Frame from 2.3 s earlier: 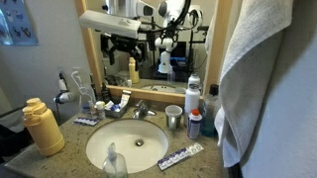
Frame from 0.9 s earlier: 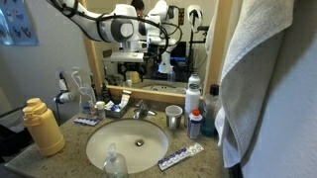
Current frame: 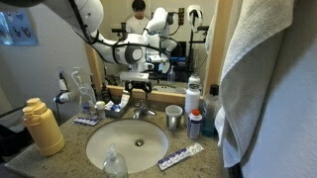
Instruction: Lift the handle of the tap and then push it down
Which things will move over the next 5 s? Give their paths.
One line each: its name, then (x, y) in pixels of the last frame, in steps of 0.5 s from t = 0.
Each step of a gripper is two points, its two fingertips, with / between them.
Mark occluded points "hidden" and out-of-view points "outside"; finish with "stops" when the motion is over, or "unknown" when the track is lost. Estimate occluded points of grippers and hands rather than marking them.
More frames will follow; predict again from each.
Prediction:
gripper: (146, 98)/(132, 97) (146, 103)/(133, 101) (145, 103)/(137, 102) (144, 103)/(140, 103) (143, 103)/(140, 102) (143, 102)/(140, 102) (140, 91)/(137, 90) (137, 82)/(134, 81) (136, 82)/(132, 81) (140, 85)/(130, 83) (142, 92)/(130, 88)

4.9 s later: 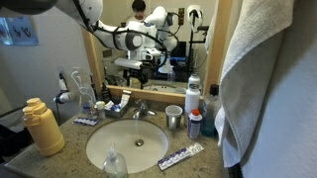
gripper: (142, 89)/(129, 86) (143, 96)/(131, 93) (145, 100)/(133, 96) (145, 103)/(133, 99) (144, 104)/(135, 101) (141, 103)/(138, 102) stops

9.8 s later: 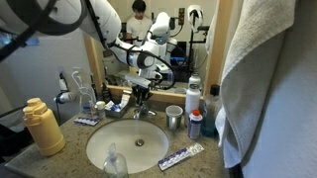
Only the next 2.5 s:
gripper: (141, 106)/(138, 104) (141, 107)/(138, 105) (140, 113)/(134, 109) (145, 130)/(132, 121) (146, 127)/(134, 118) (148, 116)/(135, 108)

